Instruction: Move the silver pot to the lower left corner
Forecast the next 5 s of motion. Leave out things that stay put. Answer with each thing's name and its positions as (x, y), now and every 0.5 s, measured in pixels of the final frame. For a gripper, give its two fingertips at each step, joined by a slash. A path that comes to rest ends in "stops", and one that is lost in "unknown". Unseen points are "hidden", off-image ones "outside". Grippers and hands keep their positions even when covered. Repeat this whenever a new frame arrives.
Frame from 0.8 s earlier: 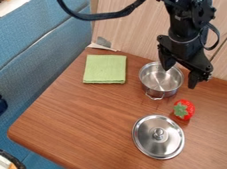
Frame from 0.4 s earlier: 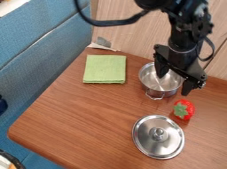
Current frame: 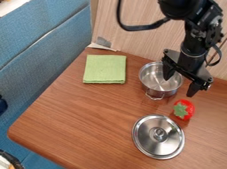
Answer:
silver pot: (161, 80) (161, 80) (160, 80) (154, 80) (128, 75) (102, 71) (76, 67) (73, 89) (71, 112) (70, 120) (71, 119)
black robot gripper: (166, 80)/(189, 97) (167, 85)/(185, 98) (168, 89)/(180, 98) (167, 90)/(171, 93) (144, 85)/(148, 88) (121, 80)/(125, 82) (98, 75)/(101, 77) (93, 96)/(97, 98) (87, 117)/(92, 120) (86, 121)/(96, 126) (88, 114)/(106, 121)

